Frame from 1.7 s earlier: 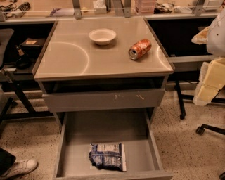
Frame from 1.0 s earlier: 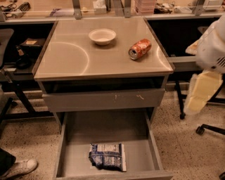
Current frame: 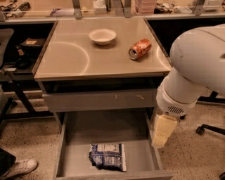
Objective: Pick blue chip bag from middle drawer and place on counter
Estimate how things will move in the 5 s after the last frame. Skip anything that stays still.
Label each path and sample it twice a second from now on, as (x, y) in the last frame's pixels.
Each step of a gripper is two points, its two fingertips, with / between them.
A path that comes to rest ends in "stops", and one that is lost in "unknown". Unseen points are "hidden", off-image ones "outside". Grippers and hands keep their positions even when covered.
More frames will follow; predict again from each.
robot gripper with yellow fingers: (157, 146)/(162, 92) (142, 156)/(149, 107) (127, 166)/(135, 122) (126, 167)/(135, 123) (119, 171)/(128, 130) (105, 171)/(116, 135) (99, 172)/(110, 137) (96, 172)/(108, 139) (95, 168)/(106, 137) (96, 163)/(106, 136) (99, 162)/(109, 136)

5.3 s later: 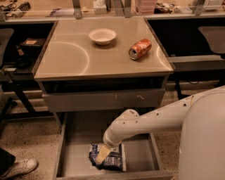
blue chip bag: (108, 157) (108, 157) (108, 157) (107, 157) (107, 157) (106, 159) (104, 159) (103, 158) (101, 156) (101, 150) (100, 148)
robot gripper with yellow fingers: (98, 163)/(108, 136) (99, 168)/(108, 142) (100, 172)/(109, 146) (100, 173)/(109, 148) (101, 173)/(108, 150) (101, 168)/(107, 155) (102, 165)/(106, 158) (102, 163)/(105, 157) (100, 160)/(103, 154) (100, 154)/(103, 148) (99, 152)/(103, 146)

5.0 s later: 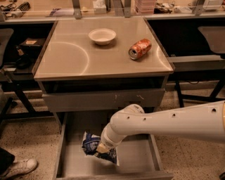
blue chip bag: (100, 148) (100, 144) (98, 131) (96, 115) (95, 109) (92, 100) (87, 79) (83, 75) (77, 60) (71, 50) (69, 47)
robot gripper with yellow fingers: (99, 152)/(103, 146) (99, 147)/(103, 141) (97, 135)/(101, 128) (95, 119)/(99, 112) (93, 112)/(97, 106) (91, 104)/(95, 97) (85, 83)/(89, 76) (81, 78)/(85, 71) (75, 63)/(79, 56) (70, 53)/(74, 47) (69, 50)/(72, 44)

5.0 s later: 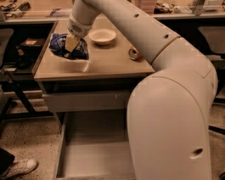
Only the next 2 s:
blue chip bag: (69, 47) (72, 51) (73, 52) (73, 53) (73, 54)
robot gripper with yellow fingers: (69, 50)/(72, 44) (71, 53)/(75, 47) (72, 54)/(76, 49) (72, 55)/(77, 47) (71, 58)/(78, 41)

